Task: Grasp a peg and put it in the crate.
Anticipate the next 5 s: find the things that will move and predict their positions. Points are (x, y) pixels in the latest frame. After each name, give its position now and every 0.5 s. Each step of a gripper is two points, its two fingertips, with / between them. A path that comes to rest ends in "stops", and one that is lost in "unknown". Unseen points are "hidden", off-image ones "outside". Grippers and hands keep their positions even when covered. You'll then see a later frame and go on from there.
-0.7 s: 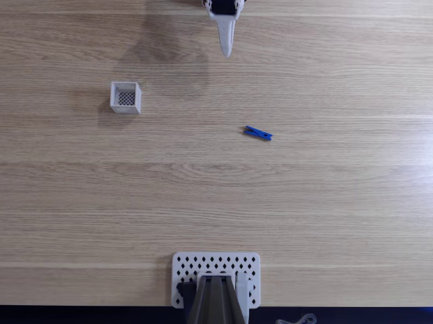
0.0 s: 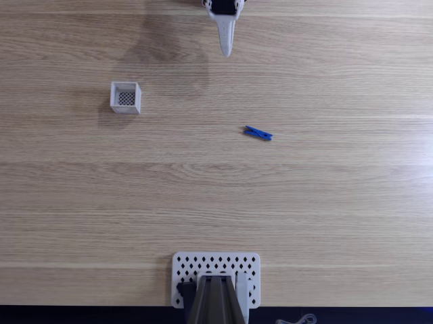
blue clothes peg: (258, 133) (258, 133) (258, 133) (258, 133) (258, 133) (258, 133) hidden hidden hidden (166, 79) (140, 78)
gripper: (230, 55)/(230, 55) (230, 55)/(230, 55) (230, 55)/(230, 55) (243, 101)/(243, 101) (253, 123)/(253, 123) (267, 122)/(266, 124) (263, 122)/(259, 134) (264, 123)/(263, 125) (244, 107)/(245, 109) (192, 82)/(194, 83) (140, 77)/(142, 78)

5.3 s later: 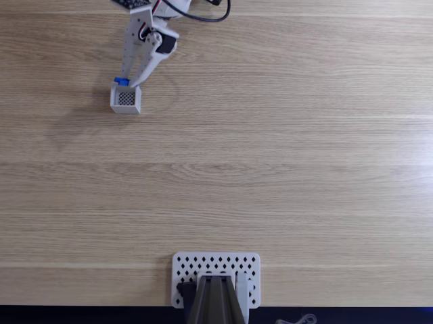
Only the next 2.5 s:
blue clothes peg: (122, 82) (117, 92) (123, 98) (127, 101) stops
gripper: (131, 82)/(133, 84) (124, 90)/(126, 92) (117, 89)/(121, 92) (117, 88)/(119, 90) (168, 81)/(168, 81) (229, 59)/(229, 59)

